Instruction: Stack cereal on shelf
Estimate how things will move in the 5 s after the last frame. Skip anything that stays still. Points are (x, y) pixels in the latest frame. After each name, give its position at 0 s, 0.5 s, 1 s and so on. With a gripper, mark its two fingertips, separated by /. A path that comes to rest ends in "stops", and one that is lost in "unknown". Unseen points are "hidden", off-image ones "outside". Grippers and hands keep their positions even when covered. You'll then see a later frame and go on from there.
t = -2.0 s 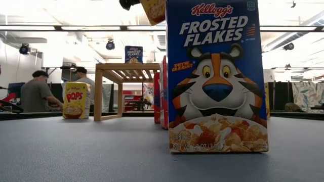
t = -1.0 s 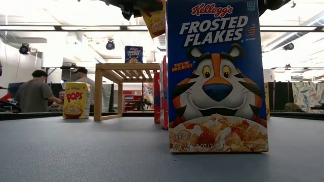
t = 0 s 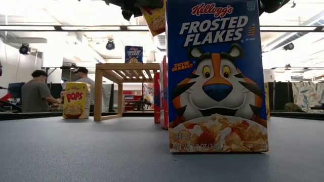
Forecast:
yellow Pops cereal box: (157, 13) (157, 13) (157, 15) (156, 15) (156, 15) (155, 14) (156, 22) (157, 35) (156, 47) (157, 49) (159, 50)
robot's left gripper: (158, 11)/(160, 6) (158, 11)/(160, 6) (157, 13)/(159, 9) (157, 13)/(159, 9) (157, 13)/(160, 8) (154, 12)/(158, 4) (137, 12)/(140, 6) (125, 12)/(130, 3) (129, 18)/(134, 8) (139, 23)/(145, 14) (138, 22)/(144, 12)
robot's right gripper: (179, 7)/(176, 15) (168, 9)/(166, 19) (159, 10)/(155, 19) (159, 13)/(155, 20) (158, 16)/(156, 20) (157, 17)/(156, 21) (159, 20)/(159, 23) (164, 35)/(167, 37) (158, 52)/(160, 55) (158, 55)/(160, 57) (159, 58)/(162, 60)

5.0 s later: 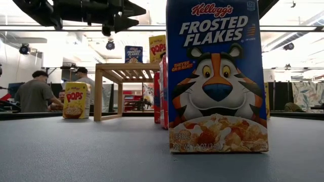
robot's right gripper: (159, 58)/(162, 60) (159, 58)/(163, 61) (160, 51)/(165, 54) (164, 45)/(168, 49) (165, 42)/(169, 46) (168, 37)/(172, 41) (164, 30)/(168, 34) (160, 27)/(164, 31) (159, 30)/(164, 34) (155, 41)/(161, 45) (155, 48)/(158, 50)

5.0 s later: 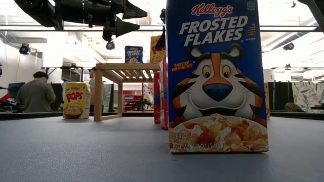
yellow Pops cereal box: (160, 51) (162, 51) (163, 50) (163, 51) (163, 54) (163, 55) stops
robot's right gripper: (155, 48)/(158, 50) (157, 45)/(159, 47) (158, 43)/(158, 44) (162, 43)/(163, 44) (159, 50)/(160, 51) (161, 50)/(161, 51) (160, 49)/(161, 50) (159, 52)/(159, 53) (157, 48)/(157, 50) (159, 39)/(160, 41) (164, 23)/(164, 27)

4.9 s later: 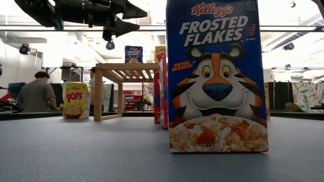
robot's left gripper: (139, 26)/(145, 15) (139, 26)/(145, 15) (139, 26)/(145, 15) (139, 26)/(145, 12) (139, 21)/(145, 7) (127, 23)/(135, 14) (97, 35)/(108, 33) (79, 51)/(93, 50) (76, 62)/(88, 63) (82, 66)/(85, 67) (73, 72)/(75, 72)
robot's right gripper: (163, 22)/(164, 26) (167, 21)/(167, 25) (181, 16)/(179, 23) (201, 6)/(197, 15) (204, 11)/(200, 18) (203, 10)/(199, 16) (197, 23)/(197, 27) stops

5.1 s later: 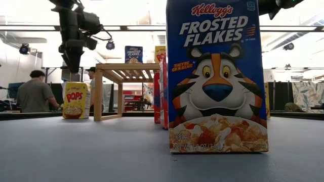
yellow Pops cereal box: (76, 100) (76, 100) (76, 100) (76, 100) (76, 100) (76, 100) (76, 99) (78, 87) (80, 59) (100, 33) (128, 19)
robot's left gripper: (72, 72)/(75, 71) (82, 69)/(86, 67) (84, 74)/(84, 73) (82, 78)/(79, 76) (80, 84)/(75, 84) (80, 93)/(76, 92) (78, 92)/(75, 92) (78, 81)/(76, 80) (79, 52)/(78, 50) (96, 28)/(96, 24) (122, 15)/(121, 10)
robot's right gripper: (196, 22)/(196, 25) (196, 21)/(195, 26) (196, 21)/(195, 26) (196, 21)/(195, 26) (196, 21)/(195, 26) (196, 20)/(195, 25) (196, 21)/(195, 25) (196, 21)/(195, 25) (194, 17)/(194, 23) (188, 7)/(186, 17) (163, 0)/(161, 15)

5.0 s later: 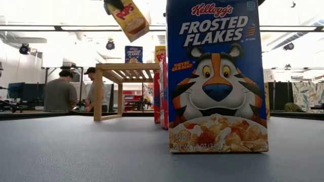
yellow Pops cereal box: (128, 19) (133, 22) (135, 25) (135, 25) (139, 24) (157, 15) (162, 32) (163, 44) (161, 50) stops
robot's left gripper: (122, 15)/(121, 10) (129, 23)/(127, 18) (130, 21)/(127, 15) (130, 21)/(127, 16) (127, 20)/(124, 13) outside outside outside outside (123, 0)/outside (126, 5)/outside
robot's right gripper: (163, 0)/(161, 15) (139, 11)/(141, 22) (134, 16)/(136, 25) (136, 21)/(137, 26) (139, 20)/(140, 24) (157, 10)/(158, 14) (168, 24)/(169, 27) (164, 41)/(165, 44) (161, 50)/(163, 52) stops

